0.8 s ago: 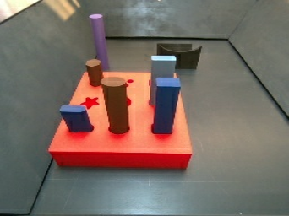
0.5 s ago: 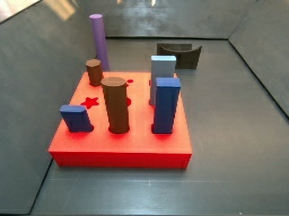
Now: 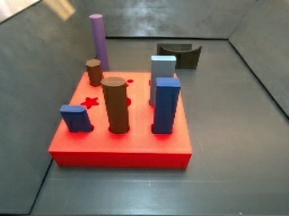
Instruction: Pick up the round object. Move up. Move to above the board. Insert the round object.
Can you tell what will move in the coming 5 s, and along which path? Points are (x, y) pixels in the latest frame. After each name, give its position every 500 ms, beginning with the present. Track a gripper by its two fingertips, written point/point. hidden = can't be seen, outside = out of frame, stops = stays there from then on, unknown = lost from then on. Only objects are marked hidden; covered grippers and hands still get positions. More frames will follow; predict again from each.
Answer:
purple cylinder peg: (100, 43) (100, 43) (99, 43) (99, 43) (95, 43) (92, 43) (92, 42) (93, 39) (90, 26) (90, 6) (105, 1)
gripper: outside (118, 13)/(86, 13) (102, 26)/(71, 27) (106, 25)/(75, 26) (110, 28)/(79, 28) (98, 29)/(84, 29) (99, 29)/(85, 29) (100, 27)/(86, 27) (95, 9)/(80, 9) outside outside

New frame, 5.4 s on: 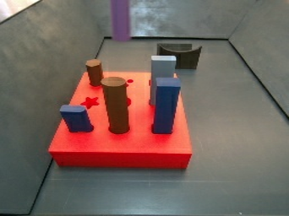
purple cylinder peg: (120, 0) (132, 9) (133, 34) (132, 52) (122, 56) (119, 59) (119, 61) (119, 64) (120, 69) (120, 75) (121, 81)
gripper: outside outside (147, 9)/(121, 8) (149, 34)/(125, 32) (132, 38)/(109, 36) (134, 45)/(111, 43) (133, 47)/(110, 45) (131, 48)/(109, 46) (131, 49)/(109, 46) (135, 56)/(113, 54) (133, 69)/(112, 67)

